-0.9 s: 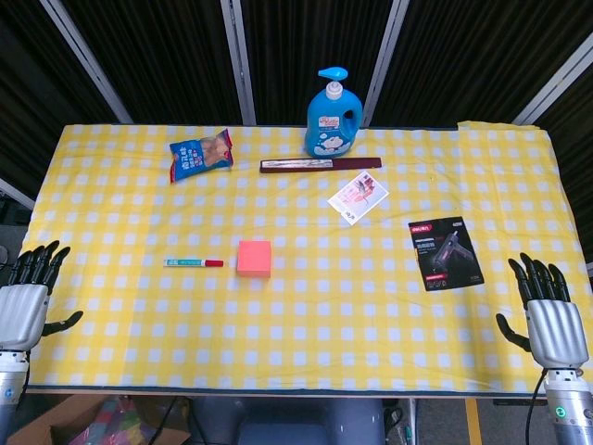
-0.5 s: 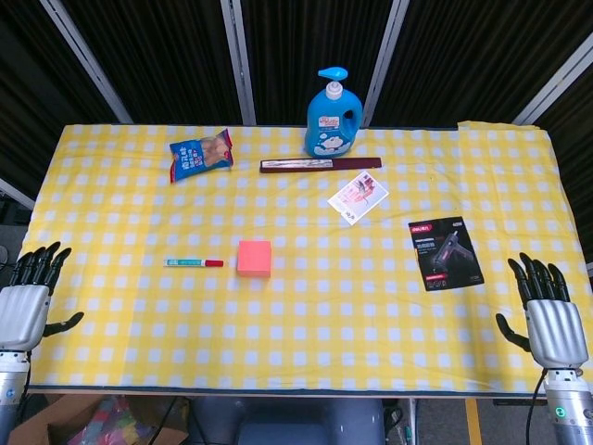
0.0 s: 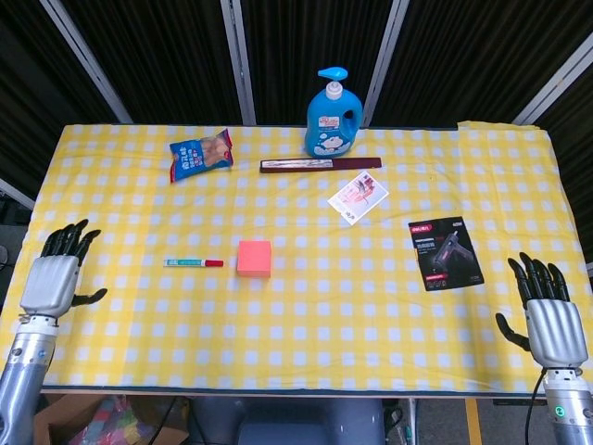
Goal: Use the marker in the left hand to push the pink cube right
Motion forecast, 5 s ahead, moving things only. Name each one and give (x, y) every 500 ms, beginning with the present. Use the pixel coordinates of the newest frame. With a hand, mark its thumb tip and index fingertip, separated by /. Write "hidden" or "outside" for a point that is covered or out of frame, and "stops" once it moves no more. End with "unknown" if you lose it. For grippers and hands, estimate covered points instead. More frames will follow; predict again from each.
red-capped marker: (194, 263) (194, 263) (194, 263) (194, 263) (192, 263) (195, 260) (216, 255) (258, 264) (262, 263) (277, 265) (304, 270)
pink cube: (254, 259) (254, 259) (254, 259) (254, 259) (254, 259) (254, 259) (264, 259) (302, 266) (311, 268) (323, 271) (350, 276)
left robot hand: (106, 290)/(99, 231) (154, 268)/(152, 246) (172, 266)/(172, 251) (182, 267)/(182, 254) (183, 266)/(183, 257) (185, 264)/(186, 255) (206, 259)/(207, 251) (248, 266)/(250, 258) (251, 265)/(254, 257) (266, 267)/(269, 258) (292, 272)/(295, 263)

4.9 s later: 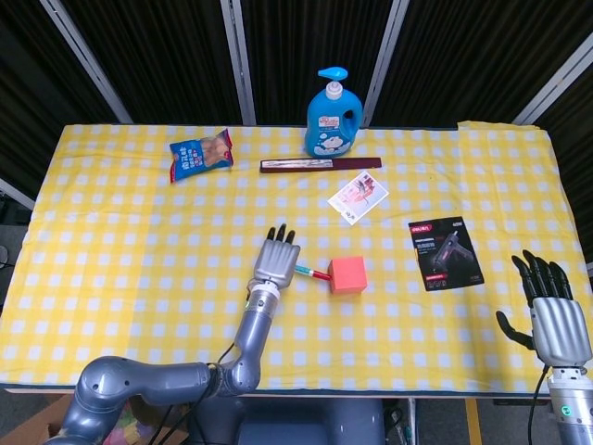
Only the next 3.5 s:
red-capped marker: (303, 270) (306, 271) (310, 271) (318, 269) (316, 264) (256, 253) (193, 255) (182, 262)
pink cube: (347, 275) (359, 278) (359, 278) (368, 278) (376, 278) stops
left robot hand: (292, 272)/(295, 262) (295, 273)/(297, 263) (299, 273)/(301, 263) (307, 272)/(308, 262) (305, 267)/(306, 258) (245, 256)/(246, 247) (181, 258)/(182, 246) (170, 265)/(170, 247)

